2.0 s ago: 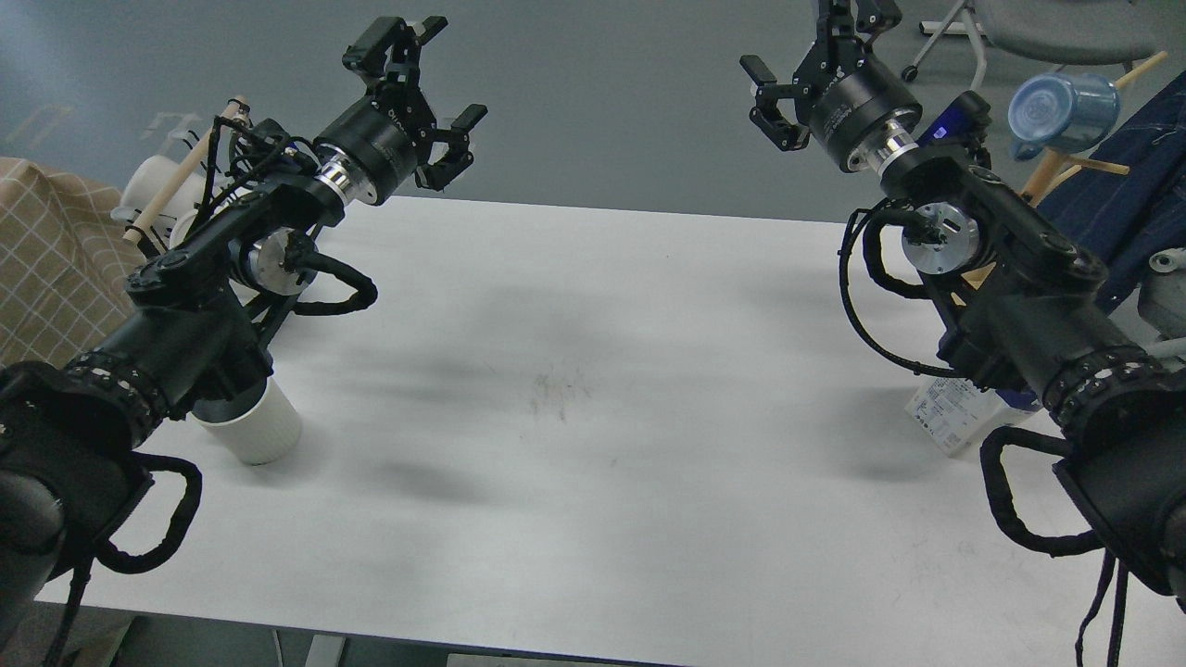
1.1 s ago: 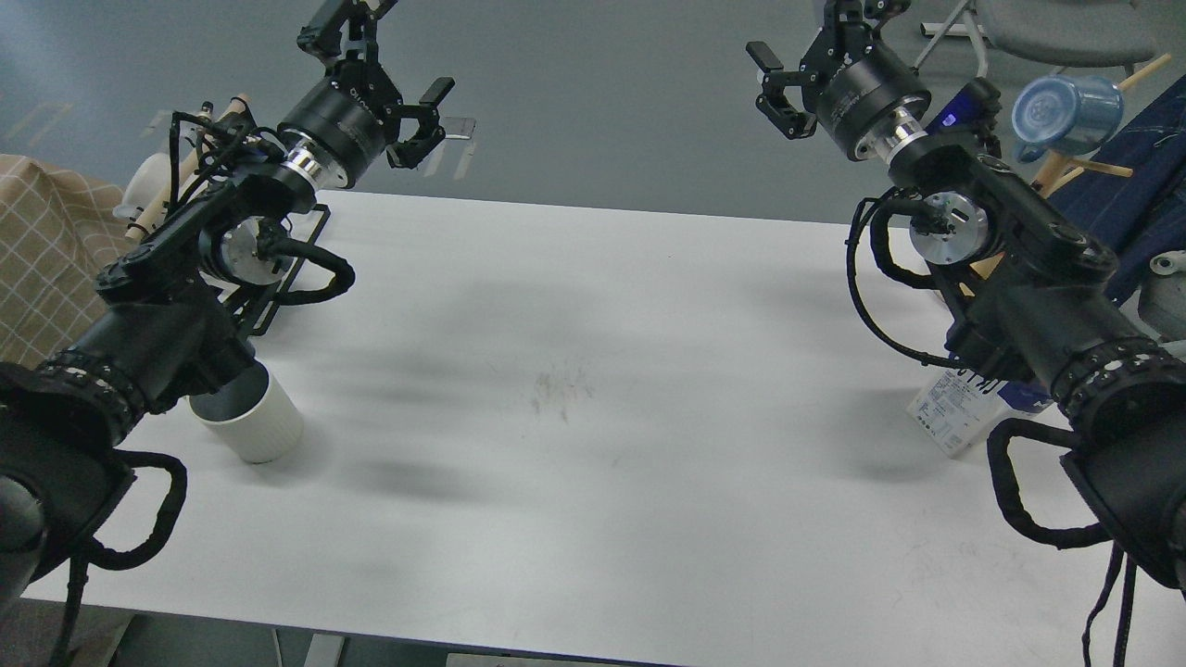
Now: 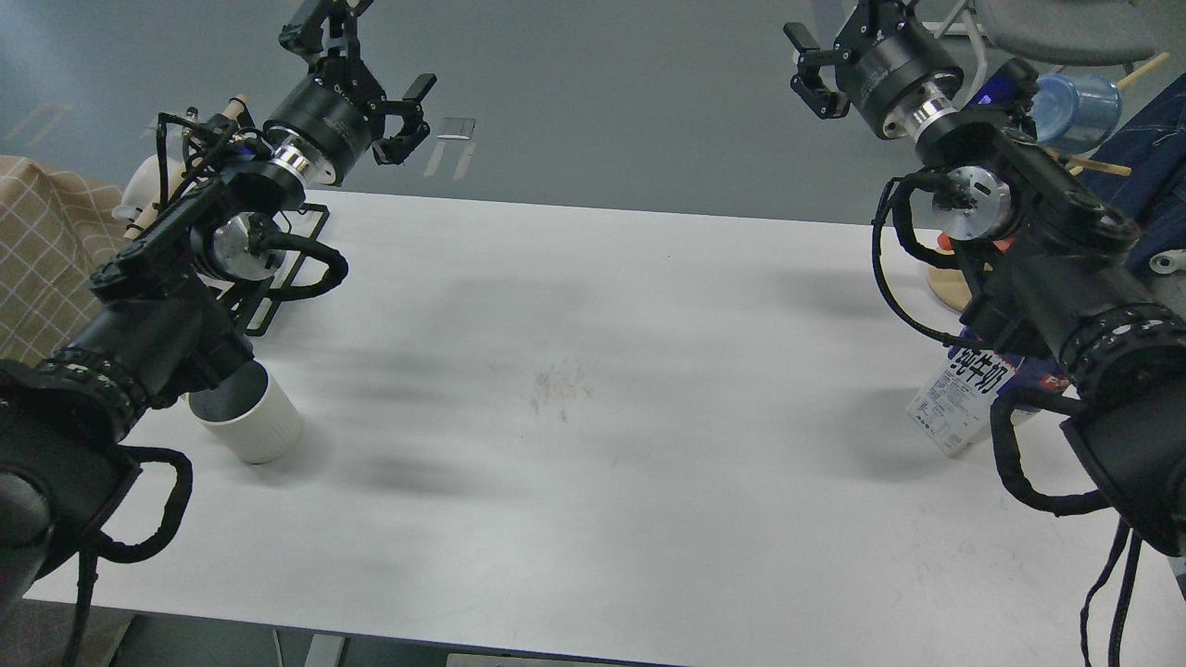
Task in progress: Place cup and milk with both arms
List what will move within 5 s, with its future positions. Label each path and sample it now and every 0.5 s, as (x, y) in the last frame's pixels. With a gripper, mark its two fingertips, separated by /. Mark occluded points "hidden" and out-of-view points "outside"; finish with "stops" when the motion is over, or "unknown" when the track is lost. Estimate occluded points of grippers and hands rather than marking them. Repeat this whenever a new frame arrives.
robot's left gripper: outside/(428, 75) outside/(411, 60) outside/(416, 56) outside/(432, 56) (372, 150)/(331, 175) (271, 309)/(208, 287) (219, 358)/(151, 342) (224, 392)/(158, 380) (226, 382)/(161, 378) (237, 400)/(176, 398) (207, 408)/(207, 408)
robot's right gripper: outside/(801, 24) outside/(817, 19) outside/(821, 18) outside/(819, 19) outside/(774, 47) (781, 1)/(740, 85) (779, 12)/(738, 94) (781, 18)/(740, 99) (781, 26)/(740, 107) (782, 34)/(742, 114) (782, 37)/(742, 116)

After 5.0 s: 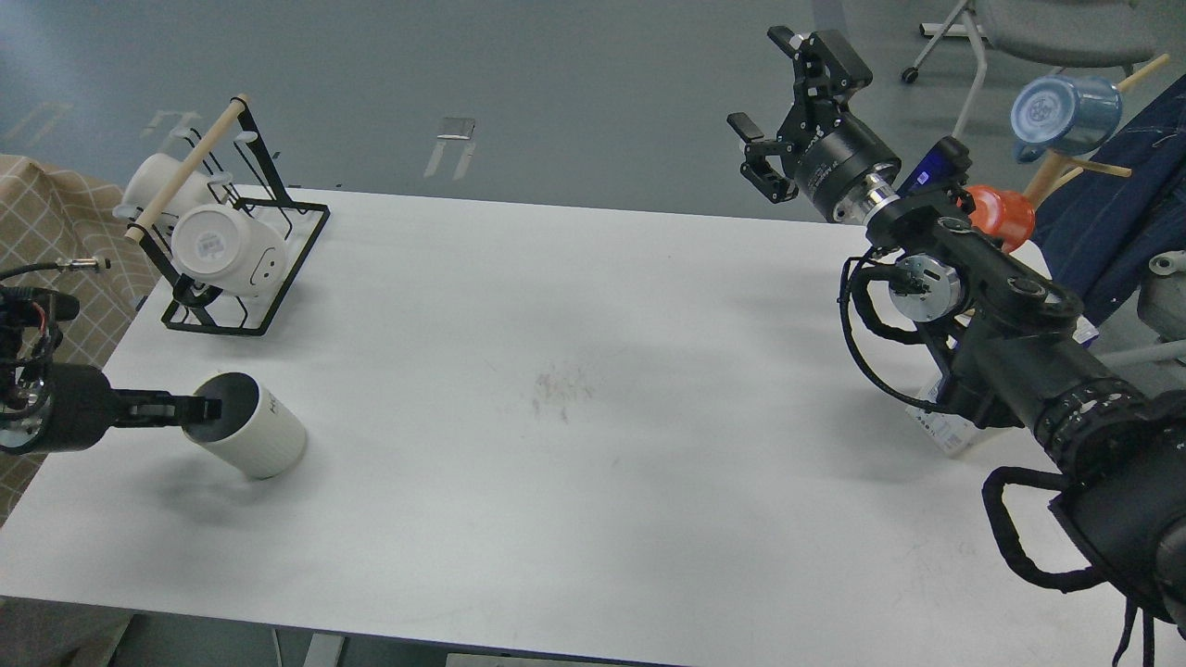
white mug with dark interior: (248, 424) (246, 397) (359, 362) (456, 339) (493, 355) (509, 370) (504, 378) stops
robot's left gripper: (207, 408)/(207, 408) (215, 383)/(215, 383) (330, 331)/(330, 331) (438, 302)/(438, 302) (471, 330)/(471, 330) (497, 339)/(497, 339) (490, 351)/(490, 351) (502, 372)/(463, 332) (501, 330)/(453, 287) (482, 81)/(419, 74) outside/(450, 29)
robot's right gripper: (782, 37)/(742, 116) (783, 44)/(742, 122) (782, 32)/(741, 112) (801, 46)/(766, 124) (795, 3)/(756, 86) outside/(727, 30) outside/(730, 40) outside/(731, 46) outside/(731, 51) outside/(788, 7) outside

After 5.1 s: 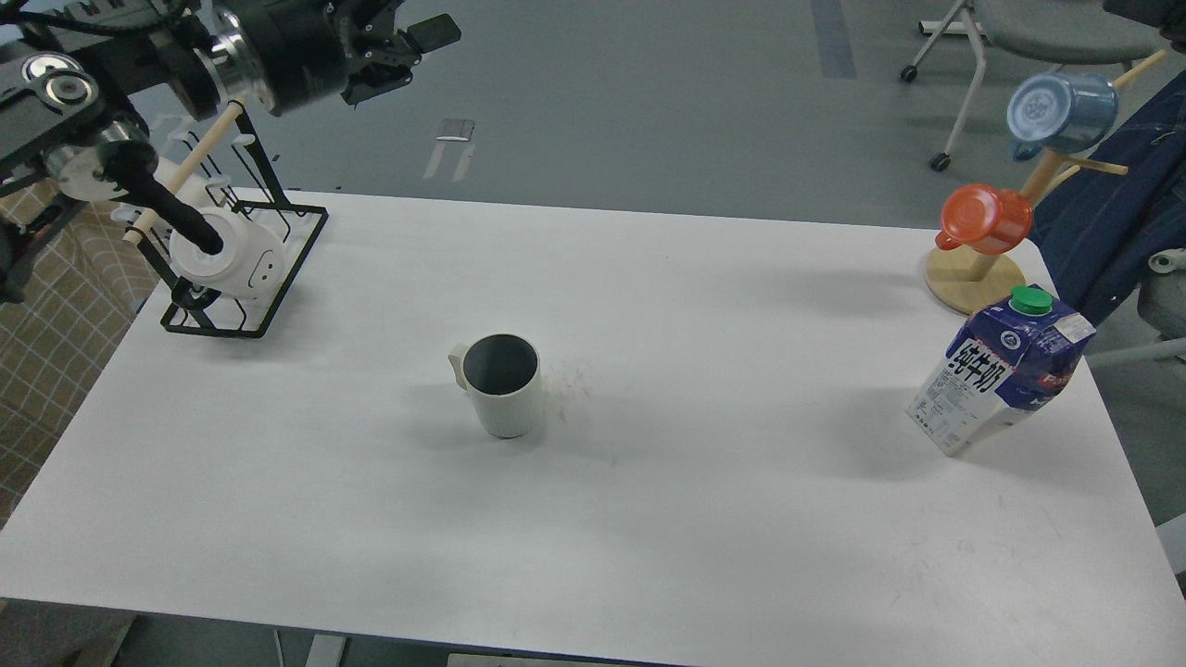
blue and white milk carton: (997, 376) (997, 376) (997, 376) (992, 377) (984, 378) (939, 343) (792, 292) (649, 320) (614, 327) (604, 335) (599, 333)
robot's left gripper: outside/(453, 21) outside/(472, 34) outside/(477, 46) outside/(471, 61) outside/(468, 61) outside/(468, 74) outside/(469, 78) outside/(466, 84) stops
robot's right gripper: outside/(1127, 4) outside (1128, 431)/outside (1009, 421)/(1071, 388) (980, 386)/(980, 386) (973, 360)/(973, 360) (796, 312)/(796, 312) (656, 339)/(656, 339) (620, 343)/(625, 336) (615, 367)/(652, 324) (632, 369)/(672, 324)

